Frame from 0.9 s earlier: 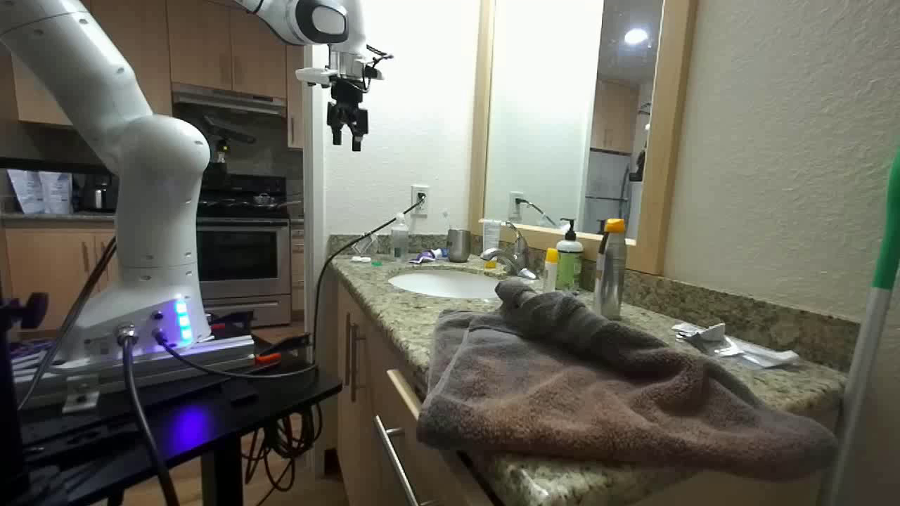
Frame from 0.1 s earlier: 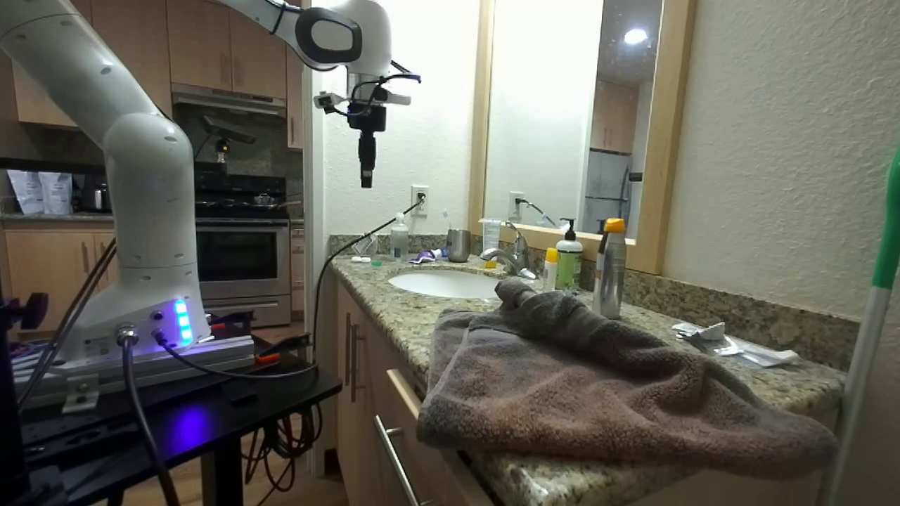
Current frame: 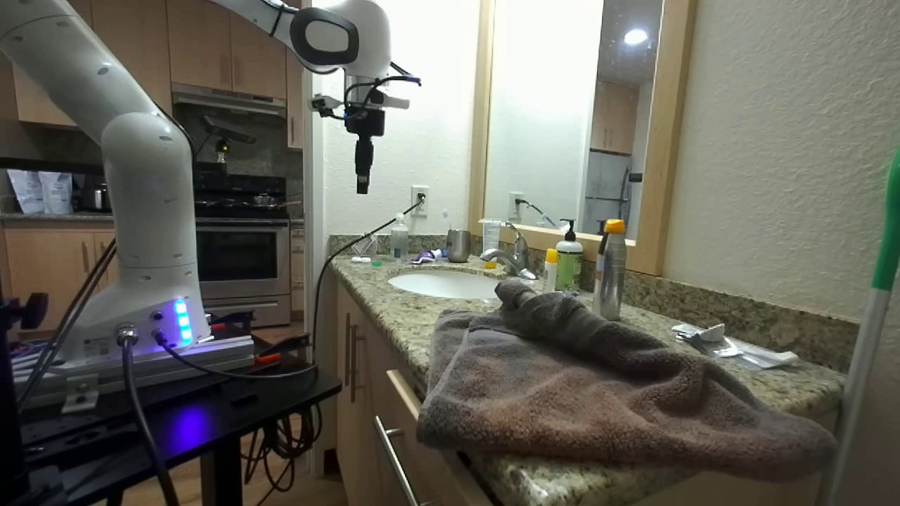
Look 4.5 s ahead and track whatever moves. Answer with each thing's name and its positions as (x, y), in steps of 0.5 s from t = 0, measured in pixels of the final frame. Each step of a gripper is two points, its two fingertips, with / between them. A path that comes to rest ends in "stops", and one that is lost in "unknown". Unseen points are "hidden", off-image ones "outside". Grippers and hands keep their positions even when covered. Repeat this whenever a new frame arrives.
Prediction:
gripper: (364, 193)/(364, 186) (346, 201)/(359, 192) (342, 220)/(370, 215) (303, 267)/(358, 265) (309, 275)/(367, 274) (274, 343)/(345, 348) (250, 381)/(328, 391) (289, 386)/(365, 388) (312, 400)/(383, 396) (320, 397)/(389, 391)

